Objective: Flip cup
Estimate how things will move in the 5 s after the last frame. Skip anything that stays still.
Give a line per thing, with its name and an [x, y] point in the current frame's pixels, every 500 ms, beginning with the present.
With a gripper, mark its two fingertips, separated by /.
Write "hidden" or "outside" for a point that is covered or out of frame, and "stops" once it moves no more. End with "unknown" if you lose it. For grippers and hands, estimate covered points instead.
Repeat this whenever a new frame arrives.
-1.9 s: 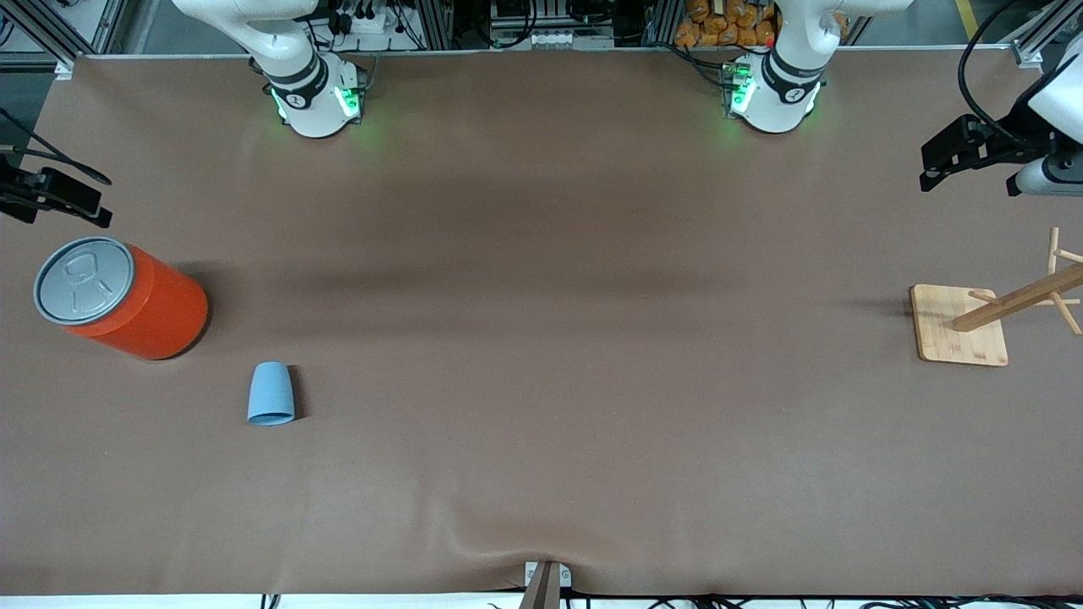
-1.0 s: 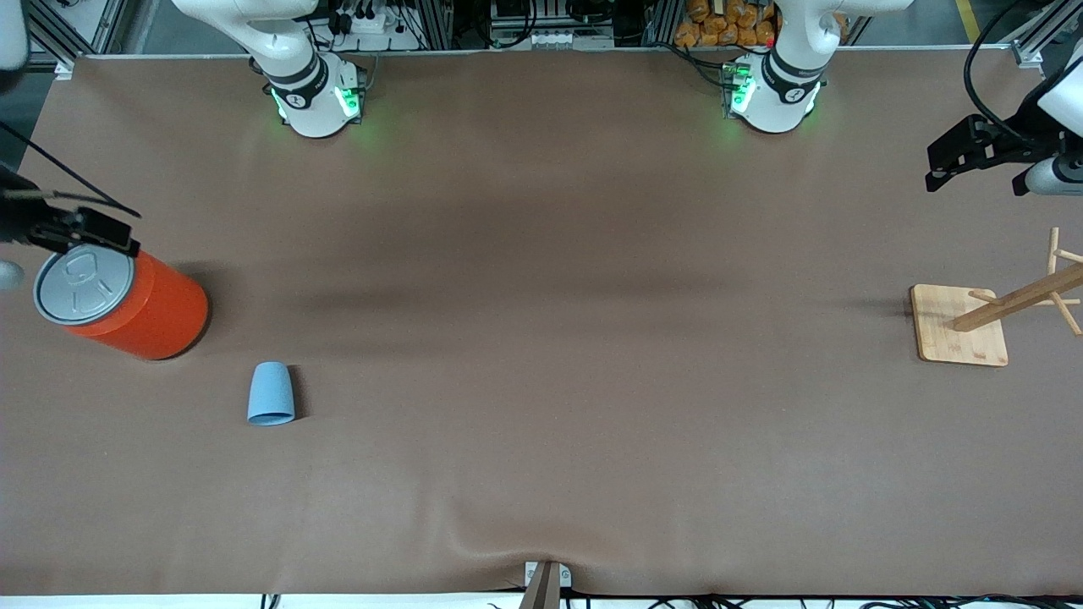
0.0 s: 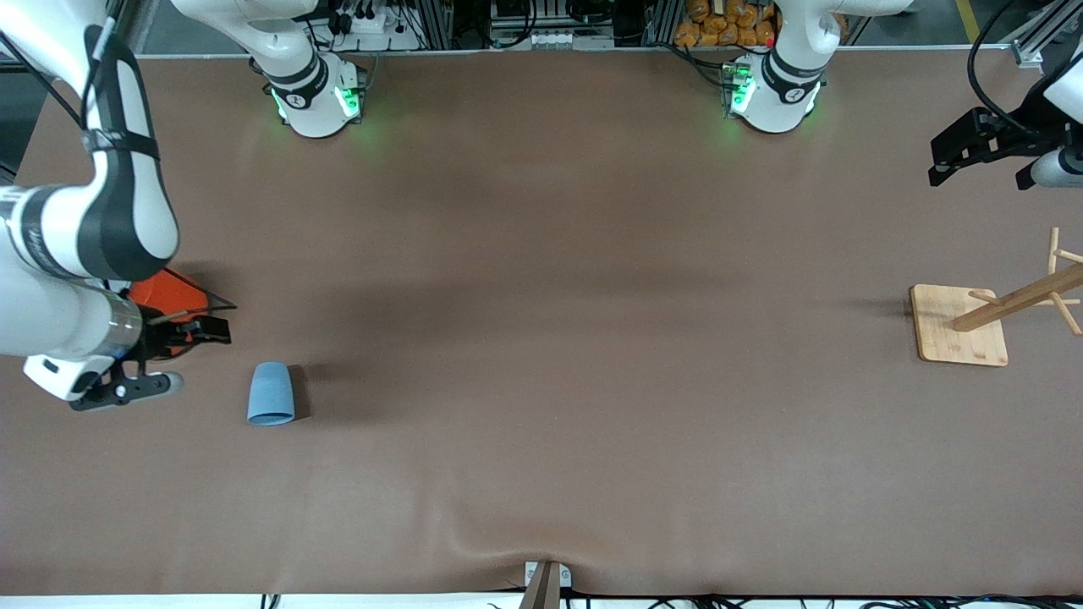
light blue cup: [271, 394] [271, 394] [271, 394] [271, 394] [271, 394] [271, 394] [271, 395] [270, 398] [282, 399] [320, 395] [413, 377]
robot's left gripper: [934, 181]/[1015, 183] [933, 181]/[1014, 183] [930, 181]/[1010, 184] [921, 181]/[1000, 185] [901, 183]/[981, 190] [899, 188]/[977, 195] [899, 189]/[977, 196] [899, 189]/[977, 196] [899, 190]/[977, 196] [896, 192]/[973, 198] [885, 194]/[959, 201]
robot's right gripper: [172, 350]/[226, 338] [212, 383]/[262, 371] [224, 399]/[272, 384] [227, 403]/[274, 387] [231, 409]/[277, 391] [234, 409]/[280, 391] [238, 407]/[283, 389] [243, 406]/[281, 391] [252, 406]/[287, 391] [286, 401]/[318, 378] [390, 383]/[415, 354]

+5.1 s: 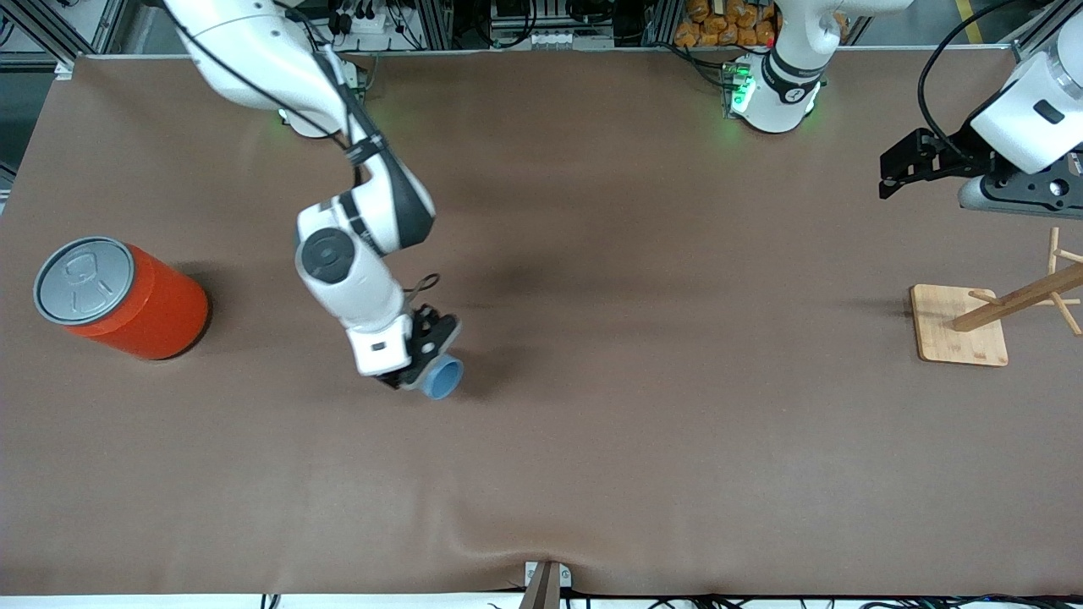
light blue cup: [438, 372] [516, 366] [524, 362] [508, 355] [506, 348] [504, 340] [501, 333] [499, 328] [499, 329] [503, 334] [515, 347]
robot's left gripper: [883, 194]/[957, 201] [852, 207]/[922, 218] [775, 242]/[835, 257] [712, 247]/[769, 266] [645, 283]/[696, 298] [551, 324]/[588, 321] [535, 327]/[565, 317] [515, 317]/[540, 307] [509, 322]/[529, 312] [499, 324]/[503, 322] [510, 346]/[511, 345]
robot's right gripper: [415, 379]/[438, 348] [513, 347]/[521, 326] [526, 336]/[530, 325] [514, 347]/[520, 331] [439, 367]/[467, 323] [305, 360]/[353, 322] [163, 315]/[223, 284] [119, 248]/[181, 236] [54, 233]/[118, 228] stops

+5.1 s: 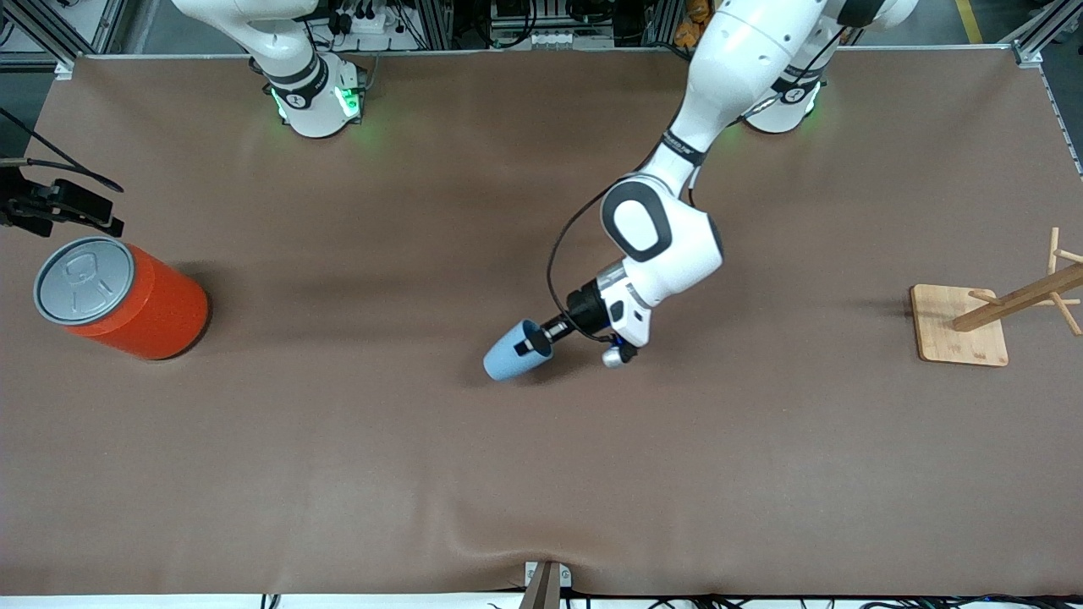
light blue cup: [518, 350] [584, 387] [644, 396] [703, 380] [723, 369] hidden hidden hidden [746, 321] stops
robot's left gripper: [517, 353]/[518, 352] [586, 391]/[587, 390] [640, 399]/[642, 398] [694, 381]/[696, 380] [723, 362]/[725, 362] [740, 333]/[743, 332] [744, 324]/[746, 323] [739, 323]/[741, 322] [732, 322]/[736, 321] [726, 339]/[759, 329] [743, 342]/[794, 328]

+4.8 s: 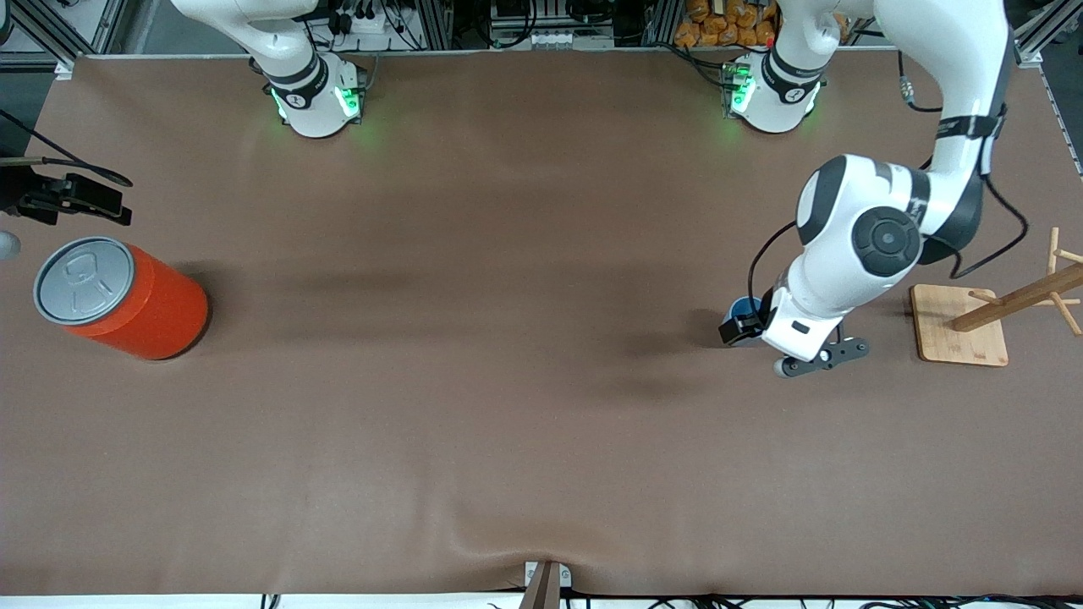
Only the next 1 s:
robot's left gripper: [731, 340]/[780, 326] [771, 343]/[826, 334] [845, 312]/[910, 307]

